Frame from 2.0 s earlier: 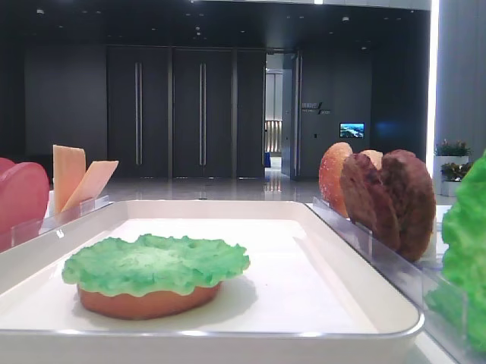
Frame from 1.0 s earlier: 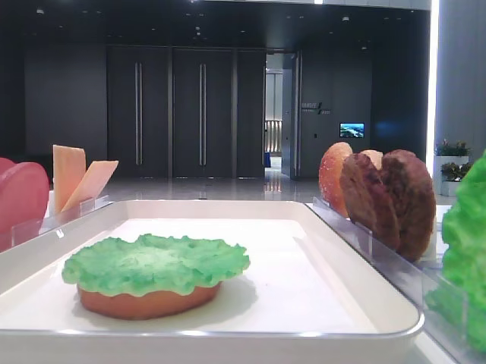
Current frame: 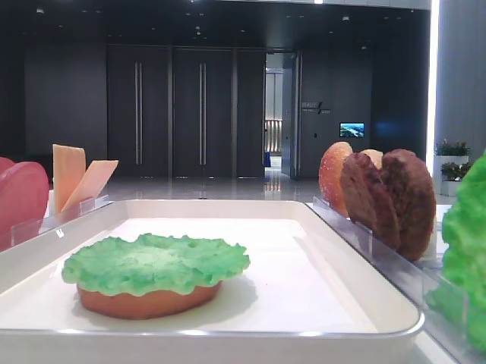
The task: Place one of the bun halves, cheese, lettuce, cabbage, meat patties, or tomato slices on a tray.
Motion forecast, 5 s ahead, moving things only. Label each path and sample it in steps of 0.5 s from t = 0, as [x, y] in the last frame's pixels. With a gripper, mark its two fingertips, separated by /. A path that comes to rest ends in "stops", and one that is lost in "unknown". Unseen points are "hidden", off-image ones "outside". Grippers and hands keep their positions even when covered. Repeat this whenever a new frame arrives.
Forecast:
red tomato slice: [17, 208] [17, 208] [17, 208] [17, 208] [17, 208] [17, 208] [17, 208] [17, 208] [17, 208] [26, 159] [36, 105]
robot's left gripper: outside outside outside outside/[33, 102] [36, 136]/[88, 135] [16, 161]/[69, 165] [15, 183]/[67, 187] outside/[47, 195] [4, 186]/[34, 193] [16, 188]/[22, 190] [27, 132]/[33, 132]

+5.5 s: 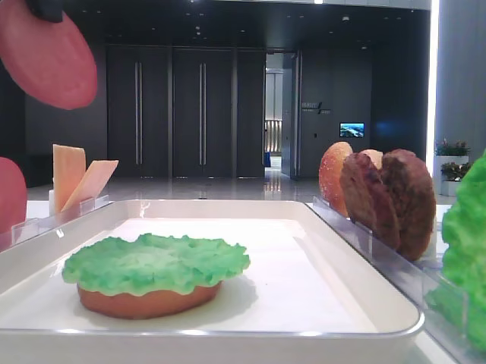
red tomato slice: [46, 50] [84, 89] [125, 128] [148, 176] [149, 223] [158, 217] [160, 215] [153, 221] [144, 238] [136, 254] [136, 254]
robot's left gripper: [39, 31]/[46, 28] [64, 82]/[72, 77] [99, 100]/[105, 93] [136, 167]/[141, 160] [133, 207]/[139, 200] [142, 199]/[148, 193] [145, 197]/[150, 190] [137, 206]/[142, 200] [101, 236]/[126, 215] [85, 175]/[138, 134] [3, 97]/[54, 77]

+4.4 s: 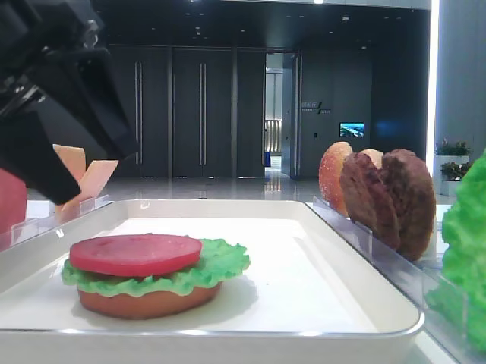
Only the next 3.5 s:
robot's left gripper: [79, 203]/[133, 163] [42, 98]/[92, 68] outside outside stops

